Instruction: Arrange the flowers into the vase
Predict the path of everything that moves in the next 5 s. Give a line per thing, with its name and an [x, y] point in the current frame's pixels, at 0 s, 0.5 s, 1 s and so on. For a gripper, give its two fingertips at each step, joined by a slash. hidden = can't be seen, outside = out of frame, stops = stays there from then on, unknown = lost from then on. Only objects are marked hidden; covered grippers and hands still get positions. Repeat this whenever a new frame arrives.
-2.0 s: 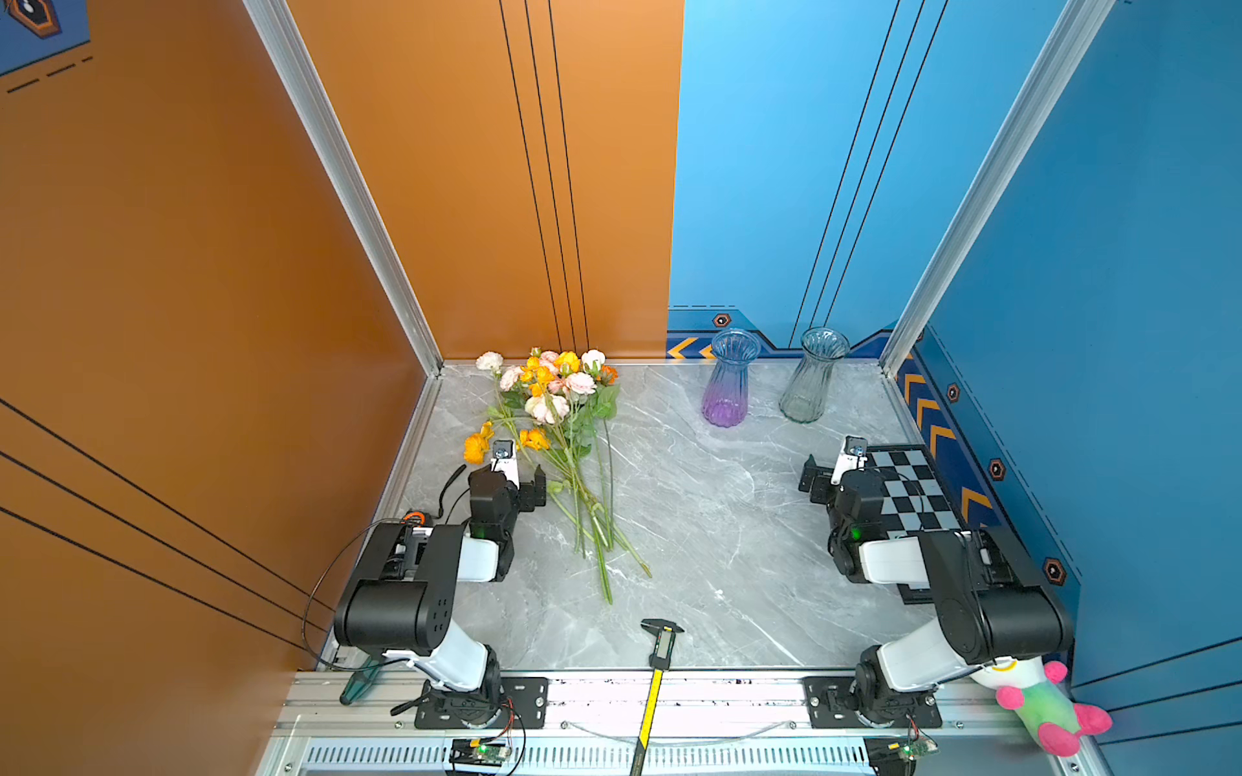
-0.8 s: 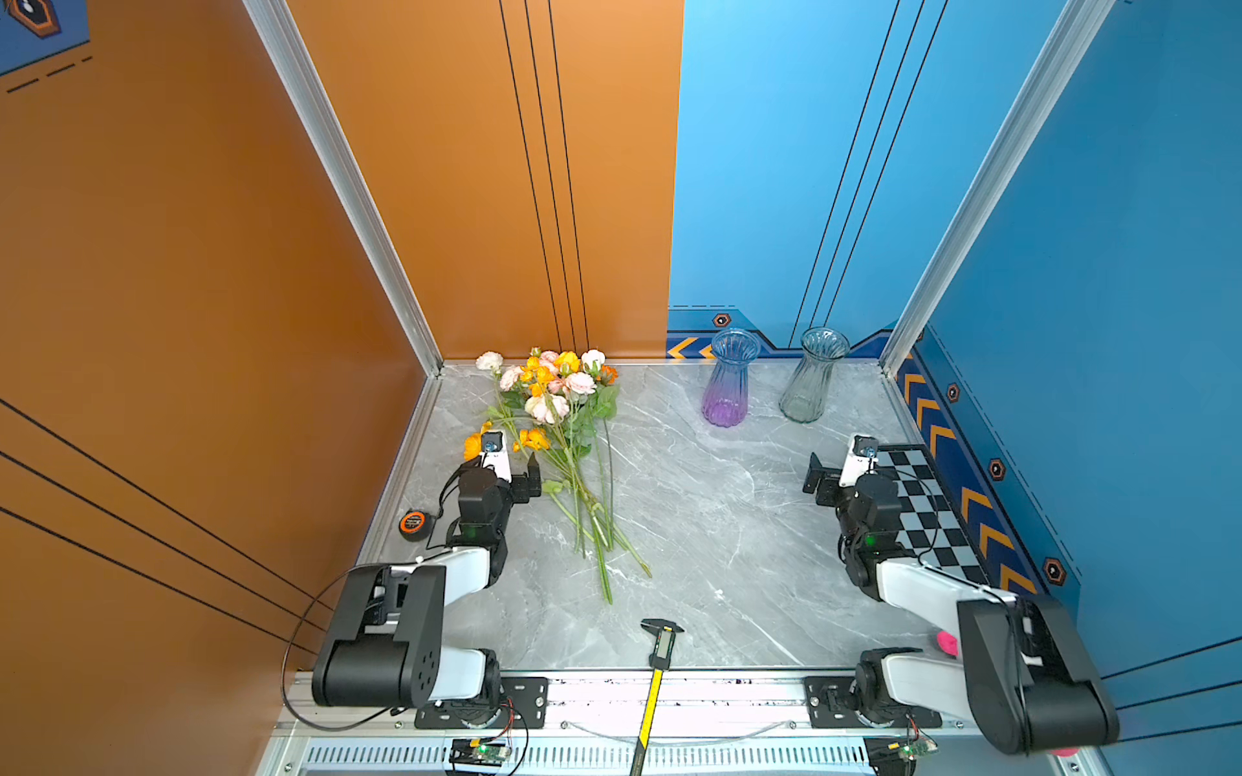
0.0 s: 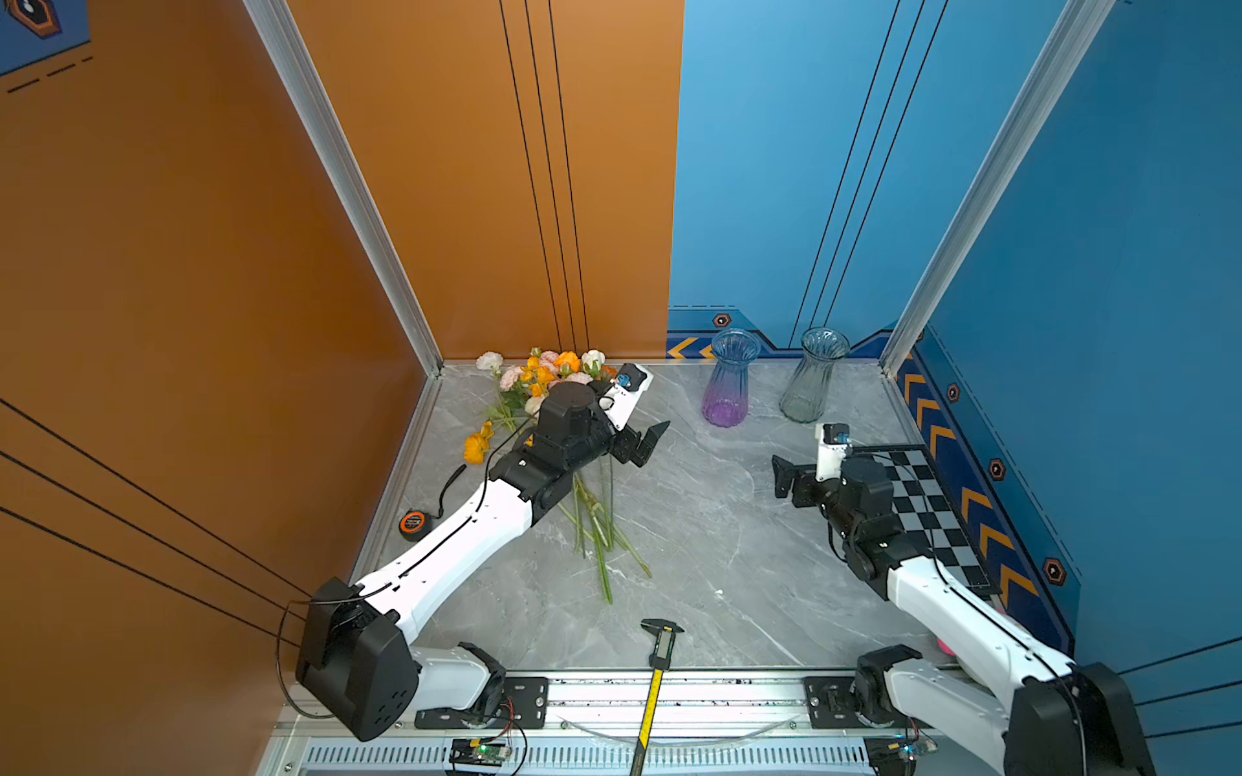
blue and purple glass vase: [730, 378] [730, 378] [730, 378] [730, 378] [730, 378] [730, 378] [722, 399] [689, 448] [680, 482] [683, 492] [687, 492]
robot's left gripper: [625, 390]/[666, 424] [641, 408]/[675, 442] [628, 396]/[663, 427] [625, 390]/[660, 421] [625, 390]/[660, 421] [625, 390]/[660, 421] [626, 391]/[661, 422] [626, 388]/[662, 421] [621, 439]/[658, 477] [613, 458]/[650, 493] [603, 454]/[644, 484]
robot's right gripper: [774, 458]/[822, 455] [719, 401]/[762, 391] [713, 372]/[754, 364] [715, 371]/[755, 364] [714, 363]/[752, 356] [715, 358]/[744, 353] [711, 369]/[739, 362] [672, 432]/[698, 416] [655, 479]/[682, 458] [664, 478]/[693, 460] [663, 480]/[702, 457]

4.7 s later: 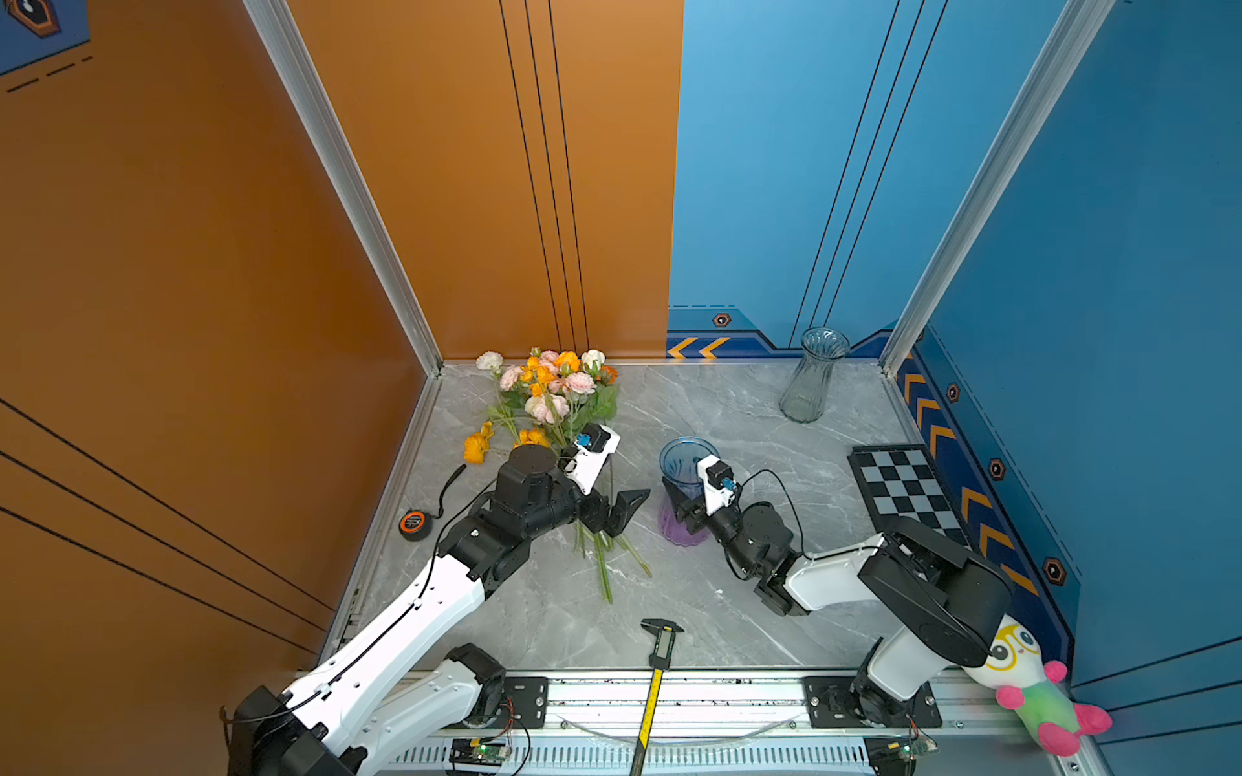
branched yellow flower stem: [557, 431] [557, 431] [557, 431] [557, 431] [557, 431] [557, 431] [557, 431] [556, 409] [555, 373] [578, 283] [594, 248]
robot's left gripper: [610, 460]/[648, 493] [600, 449]/[643, 476] [586, 420]/[632, 430] [550, 427]/[578, 419] [553, 460]/[569, 452] [567, 458]/[580, 451] [575, 459]/[582, 456] [583, 460]/[586, 458] [580, 440]/[583, 439] [633, 358]/[637, 359] [665, 335]/[669, 336]
robot's right gripper: [665, 478]/[695, 460] [666, 489]/[709, 465] [688, 508]/[732, 482] [741, 518]/[791, 499] [684, 469]/[729, 432] [621, 502]/[658, 459] [621, 506]/[654, 460] [620, 512]/[646, 462] [632, 490]/[660, 444] [687, 441]/[719, 402] [706, 456]/[739, 416]

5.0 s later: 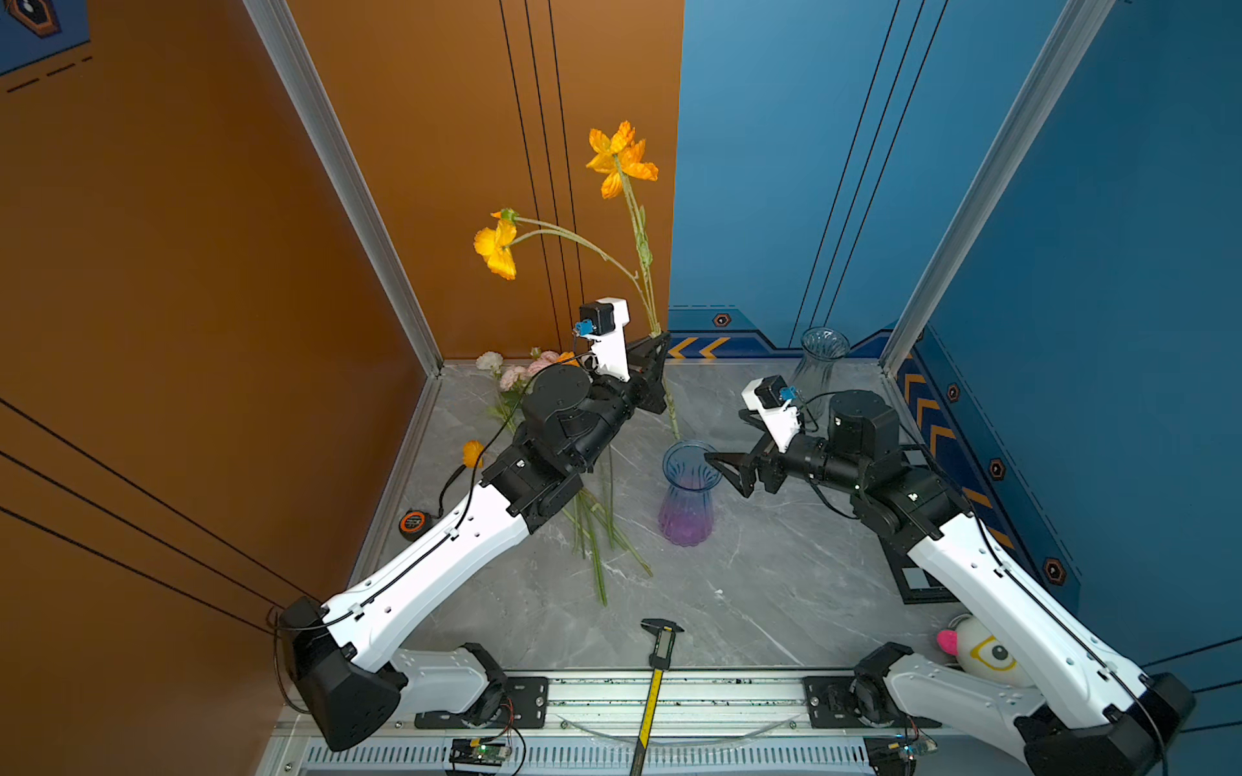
branched yellow flower stem: [594, 248] [613, 266] [658, 330] [694, 381] [706, 395] [697, 402] stops
robot's left gripper: [665, 335]/[669, 336] [680, 346]/[684, 347] [695, 402]/[698, 403] [712, 439]/[716, 441] [707, 446]/[716, 452] [698, 448]/[711, 457] [662, 438]/[679, 446] [607, 442]/[621, 441] [576, 445]/[587, 442] stops
robot's right gripper: [706, 456]/[739, 416] [731, 476]/[766, 444] [714, 495]/[747, 462] [712, 501]/[746, 469] [712, 501]/[746, 469] [710, 504]/[744, 471] [716, 502]/[756, 468] [679, 526]/[716, 482] [647, 537]/[683, 492] [639, 532]/[674, 487] [638, 531]/[673, 486]

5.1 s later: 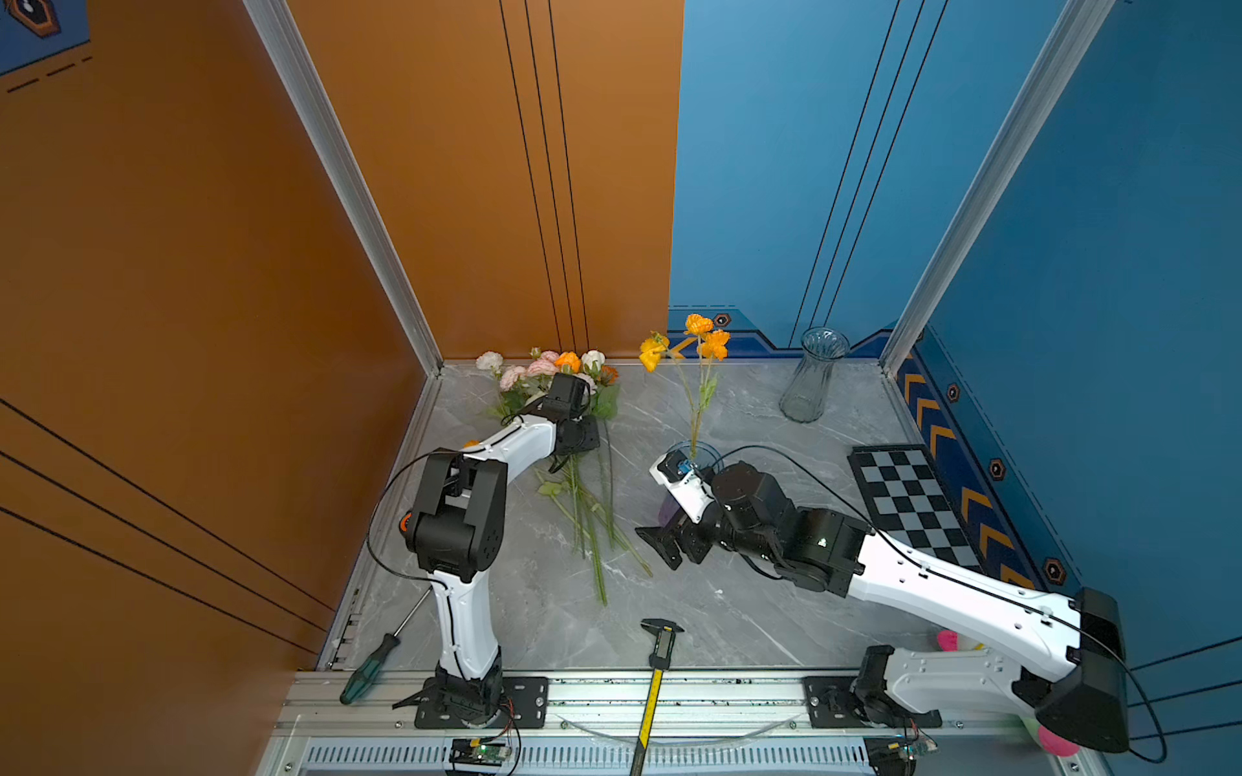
white rose: [586, 438] [585, 438] [576, 426] [563, 383] [549, 330] [602, 299] [671, 338] [702, 387] [693, 404] stops
robot's left gripper: [579, 440]/[590, 438] [582, 444]/[584, 444] [573, 435]/[575, 435] [565, 413]/[567, 413] [557, 384]/[559, 384] [626, 351]/[628, 351] [674, 377]/[676, 378] [700, 423]/[702, 424] [687, 437]/[690, 438] [683, 443]/[692, 446] [667, 435]/[690, 442]
robot's right gripper: [637, 531]/[673, 486] [637, 532]/[673, 487] [632, 541]/[667, 494] [627, 550]/[662, 499] [674, 520]/[718, 476] [715, 520]/[762, 482] [724, 503]/[770, 470] [713, 505]/[751, 470] stops

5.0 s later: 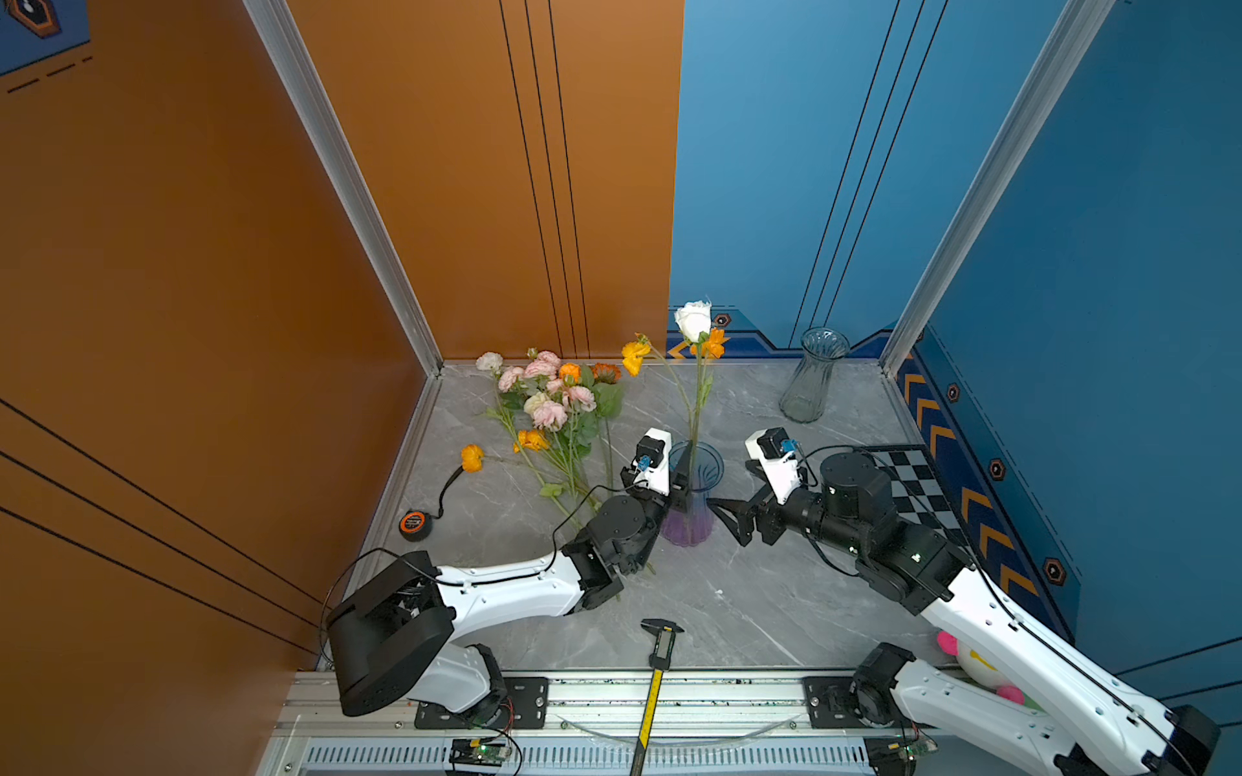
robot's left gripper: [667, 435]/[690, 442] [673, 412]/[695, 420] [687, 421]/[708, 430] [567, 417]/[588, 416] [562, 463]/[575, 460] [565, 471]/[576, 468] [565, 465]/[575, 462] stops
robot's right gripper: [708, 501]/[745, 466] [711, 504]/[748, 470] [713, 505]/[751, 471] [687, 517]/[725, 476] [645, 528]/[683, 484] [641, 521]/[679, 478] stops

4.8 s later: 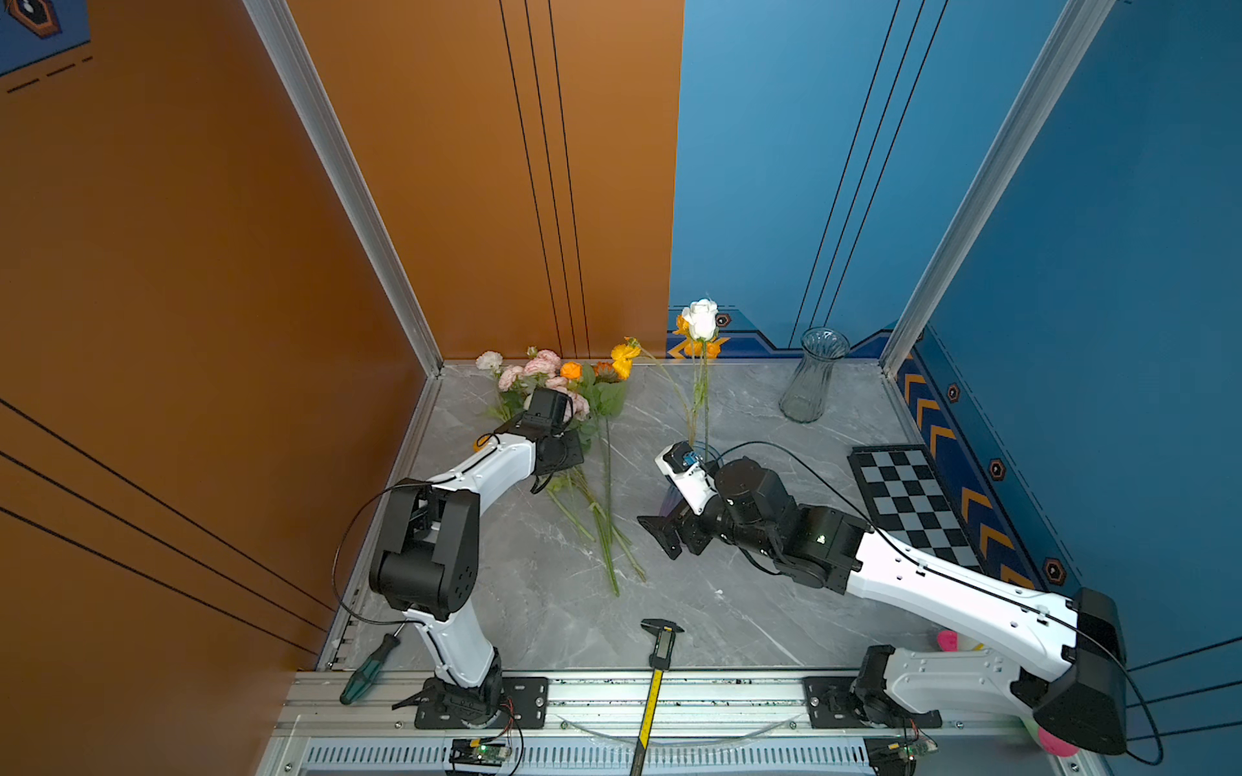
pink rose spray: [563, 460] [561, 458] [543, 391] [537, 344] [605, 342] [629, 357] [650, 382] [663, 408] [653, 409] [654, 429] [654, 431]
robot's left gripper: [565, 456]/[568, 456] [566, 456]/[568, 455] [542, 412]/[545, 412] [546, 389]/[549, 389] [639, 376]/[642, 377] [652, 378]/[655, 379] [668, 411]/[671, 411] [675, 434]/[682, 435] [667, 440]/[682, 440] [668, 447]/[696, 451] [607, 442]/[646, 451]
robot's right gripper: [640, 519]/[678, 477] [640, 519]/[678, 477] [653, 503]/[691, 463] [703, 498]/[747, 459] [714, 500]/[759, 464] stops

